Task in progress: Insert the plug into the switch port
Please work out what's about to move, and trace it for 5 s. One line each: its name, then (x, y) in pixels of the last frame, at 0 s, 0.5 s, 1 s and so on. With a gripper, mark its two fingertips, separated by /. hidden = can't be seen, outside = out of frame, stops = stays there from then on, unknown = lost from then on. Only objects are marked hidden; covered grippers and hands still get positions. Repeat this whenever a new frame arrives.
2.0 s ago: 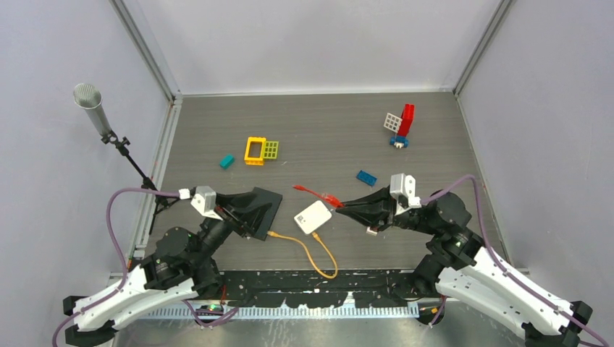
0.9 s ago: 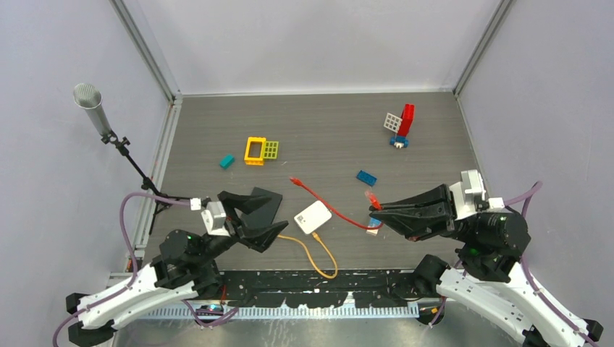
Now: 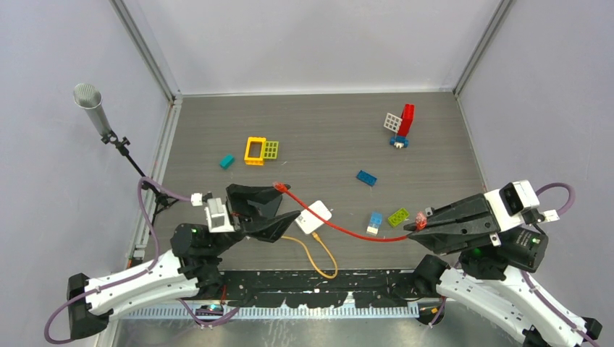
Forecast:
red network cable: (347, 232) (347, 239) (331, 219) (326, 223) (319, 213) (327, 202) (329, 212) (324, 219) (326, 219) (321, 222) (320, 240)
robot's left gripper: (291, 186)/(300, 210) (294, 198)/(294, 200) (289, 168)/(291, 169) (291, 183)/(292, 184) (288, 175)/(290, 175) (291, 173)/(292, 174) (289, 183)/(290, 184) (277, 188)/(279, 188) (281, 192)/(282, 193) (276, 193)/(277, 193) (275, 208)/(276, 208)
robot's right gripper: (404, 224)/(404, 224) (402, 226)/(402, 226) (365, 201)/(365, 200) (345, 205)/(345, 205) (318, 234)/(318, 234) (317, 252)/(315, 232) (336, 241)/(335, 214) (353, 211)/(361, 182) (311, 215)/(315, 197) (320, 203)/(331, 187) (341, 196)/(358, 185)

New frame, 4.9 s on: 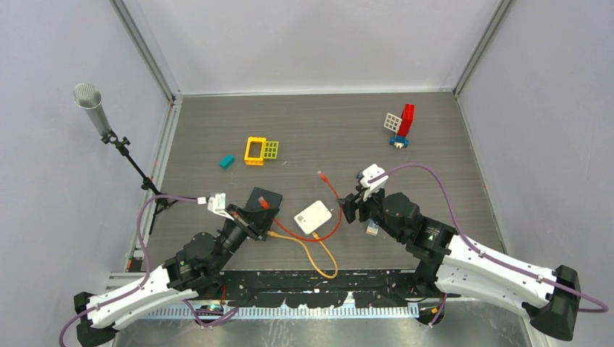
red network cable: (320, 239) (317, 254) (317, 259) (318, 260) (321, 261) (338, 270) (360, 287) (373, 296) (376, 294) (377, 290) (366, 278)
robot's left gripper: (276, 206)/(277, 206) (278, 219)/(279, 219) (279, 220)/(280, 220) (280, 221)/(281, 221) (280, 220)/(282, 221) (276, 217)/(288, 225) (276, 213)/(288, 226) (278, 212)/(288, 229) (280, 213)/(289, 233) (293, 207)/(301, 231) (311, 186)/(322, 211)
robot's right gripper: (338, 199)/(356, 187) (334, 199)/(348, 191) (329, 209)/(340, 203) (325, 211)/(334, 206) (330, 207)/(330, 207) (335, 182)/(335, 182) (341, 208)/(341, 208) (342, 218)/(342, 218) (348, 231)/(348, 231) (342, 215)/(342, 215) (338, 204)/(338, 204)

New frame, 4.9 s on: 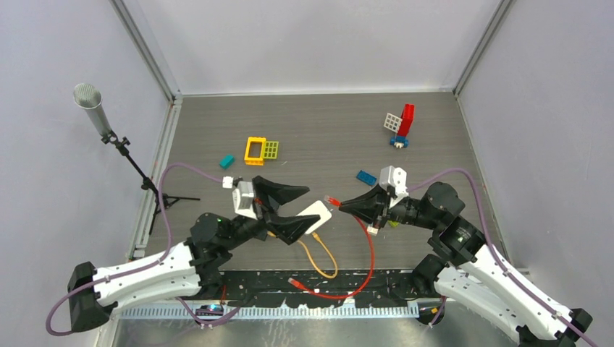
red network cable: (367, 278) (359, 276) (353, 278) (327, 286) (321, 289) (315, 292) (317, 279) (336, 240) (349, 223) (347, 241) (343, 245)
robot's left gripper: (309, 188)/(319, 214) (325, 178)/(337, 197) (336, 186)/(337, 189) (333, 213)/(333, 217) (328, 229)/(328, 234) (329, 232)/(328, 236) (333, 227)/(333, 232) (335, 201)/(336, 228) (254, 168)/(273, 192) (234, 178)/(256, 190) (233, 180)/(257, 191)
robot's right gripper: (339, 205)/(339, 205) (334, 199)/(334, 199) (336, 202)/(336, 201) (335, 226)/(334, 212) (337, 235)/(333, 221) (337, 238)/(332, 224) (335, 241)/(330, 227) (332, 233)/(332, 233) (360, 179)/(360, 179) (322, 238)/(323, 237) (295, 260)/(306, 236)

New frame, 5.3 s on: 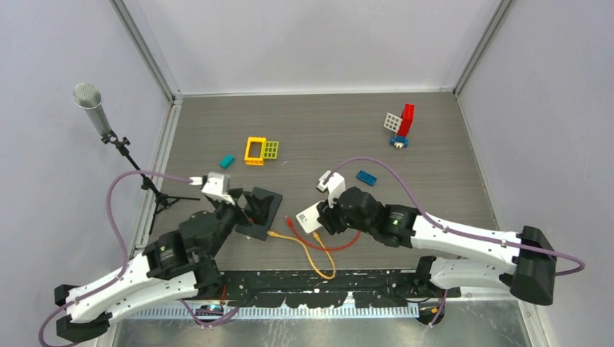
red network cable: (340, 248) (341, 248) (343, 247) (343, 241) (343, 227) (345, 214) (349, 203) (352, 198) (351, 205) (351, 211) (350, 217)
robot's left gripper: (244, 188)/(273, 194) (236, 192)/(263, 188) (239, 194)/(267, 192) (239, 194)/(266, 193) (240, 195)/(267, 193) (236, 191)/(263, 187) (231, 193)/(258, 189) (232, 194)/(260, 191) (234, 192)/(262, 190) (237, 193)/(264, 191) (241, 193)/(268, 192)
robot's right gripper: (318, 221)/(327, 213) (300, 240)/(305, 233) (288, 232)/(296, 223) (290, 232)/(298, 223) (297, 229)/(297, 228) (314, 218)/(314, 217) (327, 220)/(327, 219) (331, 221)/(331, 220) (328, 221)/(328, 220) (323, 235)/(324, 234) (321, 228)/(322, 228)

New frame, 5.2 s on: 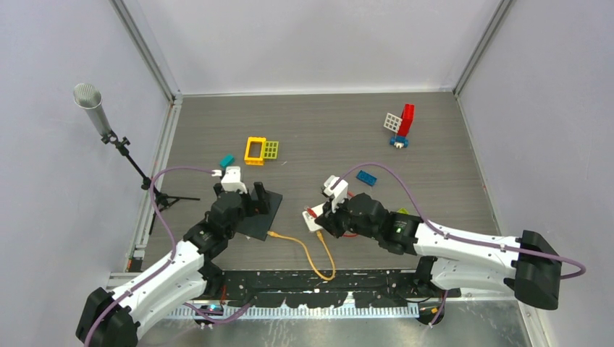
red network cable: (349, 220) (348, 225) (349, 232) (346, 242) (346, 245) (346, 245) (345, 243) (338, 228) (342, 233) (345, 227) (336, 231)
robot's left gripper: (241, 193)/(268, 192) (241, 192)/(268, 191) (242, 194)/(269, 193) (243, 194)/(269, 193) (243, 193)/(269, 193) (243, 193)/(269, 192) (243, 193)/(269, 192) (243, 193)/(269, 192) (241, 190)/(267, 189) (240, 190)/(262, 187) (261, 181)/(277, 189)
robot's right gripper: (317, 221)/(317, 220) (315, 220)/(316, 220) (309, 225)/(310, 224) (292, 237)/(299, 228) (337, 184)/(351, 181) (339, 201)/(352, 198) (343, 203)/(347, 202) (347, 186)/(347, 186) (354, 185)/(354, 185) (359, 180)/(359, 180) (351, 183)/(351, 183)

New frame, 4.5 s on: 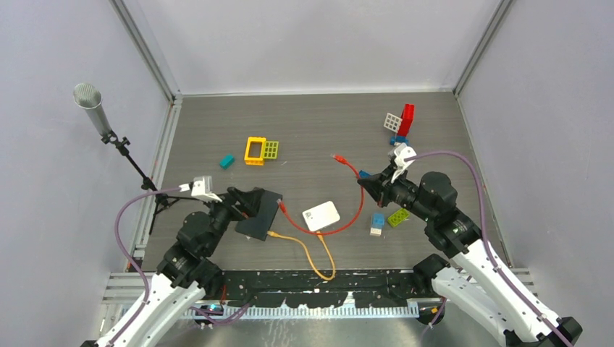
red network cable: (345, 226) (335, 231) (335, 229) (336, 224) (321, 227) (317, 227) (321, 234) (329, 246) (325, 255) (316, 267) (316, 274)
robot's left gripper: (240, 191)/(262, 188) (264, 181)/(279, 190) (274, 178)/(287, 194) (274, 174)/(287, 191) (281, 176)/(289, 197) (278, 188)/(282, 214) (286, 193)/(288, 214) (285, 197)/(285, 222) (286, 188)/(286, 217) (298, 195)/(295, 218) (294, 206)/(292, 225)
robot's right gripper: (359, 180)/(359, 180) (351, 183)/(351, 183) (354, 178)/(354, 178) (355, 178)/(355, 178) (323, 200)/(323, 200) (331, 193)/(331, 193) (334, 201)/(334, 201) (365, 198)/(365, 198) (338, 212)/(338, 212) (323, 222)/(323, 222) (320, 228)/(320, 228)

